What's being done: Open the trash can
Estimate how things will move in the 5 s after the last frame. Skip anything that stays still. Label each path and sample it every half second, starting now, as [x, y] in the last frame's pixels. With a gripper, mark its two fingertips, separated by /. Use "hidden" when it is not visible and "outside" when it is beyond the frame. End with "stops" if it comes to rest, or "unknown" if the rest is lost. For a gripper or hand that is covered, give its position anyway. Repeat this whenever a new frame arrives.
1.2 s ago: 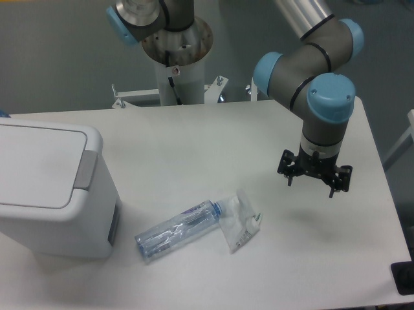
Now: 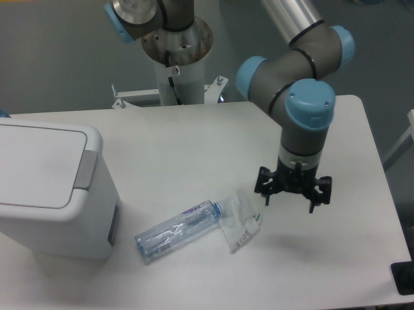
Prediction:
gripper: [314, 207]/[274, 200] [279, 222]/[235, 219] [230, 208]/[181, 202] [180, 204]/[129, 193] [162, 191]/[113, 179] [147, 183]/[100, 170] [144, 185]/[98, 173] [143, 186]/[96, 173] [142, 187]/[96, 174] [142, 187]/[95, 174] [225, 206]/[176, 198]

